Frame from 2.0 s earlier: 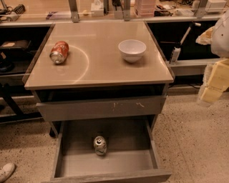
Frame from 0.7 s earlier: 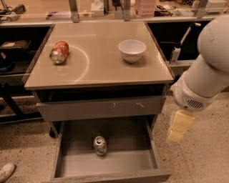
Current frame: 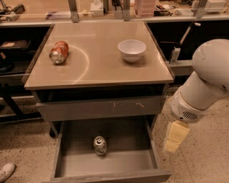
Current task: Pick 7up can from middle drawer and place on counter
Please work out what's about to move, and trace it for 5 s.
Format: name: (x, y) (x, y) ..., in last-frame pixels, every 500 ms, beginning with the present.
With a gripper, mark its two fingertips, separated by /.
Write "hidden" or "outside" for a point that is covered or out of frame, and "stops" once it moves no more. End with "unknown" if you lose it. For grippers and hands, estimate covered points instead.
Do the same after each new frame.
robot gripper: (168, 152)/(168, 102) (148, 160)/(155, 114) (136, 162)/(146, 120) (127, 162)/(140, 124) (120, 155)/(137, 122) (118, 152)/(136, 120) (114, 153)/(133, 123) (103, 156)/(121, 127) (101, 157)/(119, 128) (99, 158)/(116, 130) (99, 158)/(116, 131)

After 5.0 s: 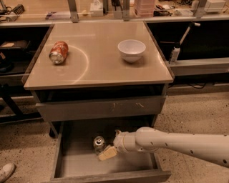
green and silver 7up can: (100, 145) (100, 145) (100, 145) (100, 145) (100, 145) (100, 145) (100, 145) (100, 144) (100, 143) (100, 141) (100, 140)
robot gripper: (99, 158)/(116, 131) (95, 157)/(113, 129) (92, 154)/(111, 127) (90, 154)/(109, 129) (89, 153)/(107, 131) (89, 151)/(104, 133) (91, 147)/(100, 136) (91, 146)/(100, 135) (91, 143)/(100, 132) (90, 141)/(100, 130) (89, 139)/(100, 128)

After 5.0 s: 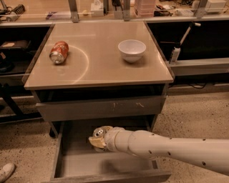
green and silver 7up can: (100, 140) (97, 134) (93, 125) (90, 118) (89, 112) (88, 100) (90, 81) (94, 66) (95, 56) (95, 50) (91, 49)
robot gripper: (89, 139)/(100, 128) (85, 133)/(97, 122) (80, 125)/(94, 112) (76, 117)/(91, 104) (74, 112)/(90, 98) (73, 100)/(90, 85) (74, 82)/(91, 65) (79, 65)/(96, 50) (81, 54)/(96, 43) (82, 46)/(96, 37) (79, 45)/(92, 36)

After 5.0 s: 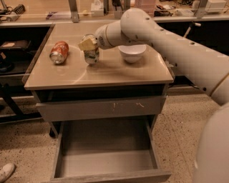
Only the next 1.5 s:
green and silver 7up can: (91, 49) (87, 50) stops
robot gripper: (79, 45)/(92, 36) (75, 46)/(89, 37) stops

